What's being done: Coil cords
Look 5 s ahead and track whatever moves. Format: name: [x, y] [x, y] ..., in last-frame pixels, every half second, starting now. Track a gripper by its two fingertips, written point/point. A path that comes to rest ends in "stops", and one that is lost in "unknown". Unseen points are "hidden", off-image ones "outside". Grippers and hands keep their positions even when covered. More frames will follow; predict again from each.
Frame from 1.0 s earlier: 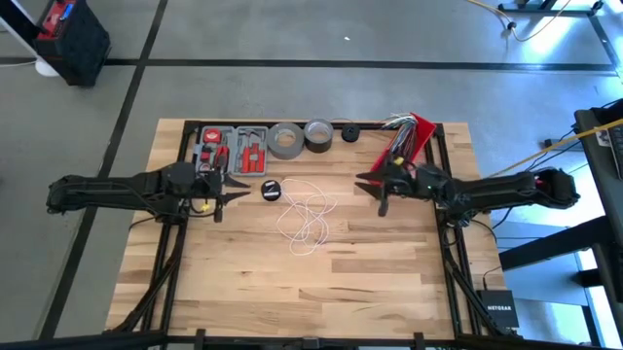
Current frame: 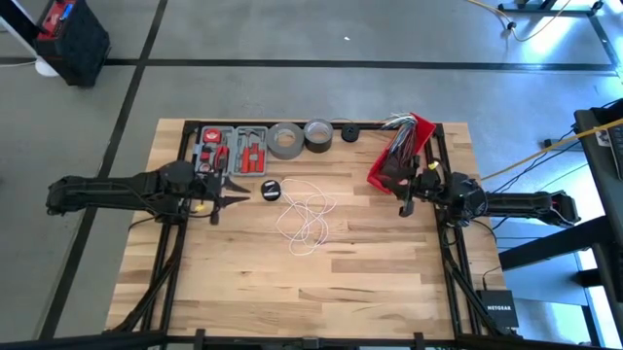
robot's left gripper: [252, 193]/[252, 197] [252, 190]/[251, 194] [246, 180]/[246, 184] [239, 170]/[240, 174] stops
robot's right gripper: [380, 180]/[382, 173] [380, 181]/[381, 174] [379, 182]/[380, 175] [377, 185]/[378, 179] [375, 192]/[377, 186] [376, 189]/[378, 183] [379, 190]/[380, 184] [385, 184]/[387, 178] stops

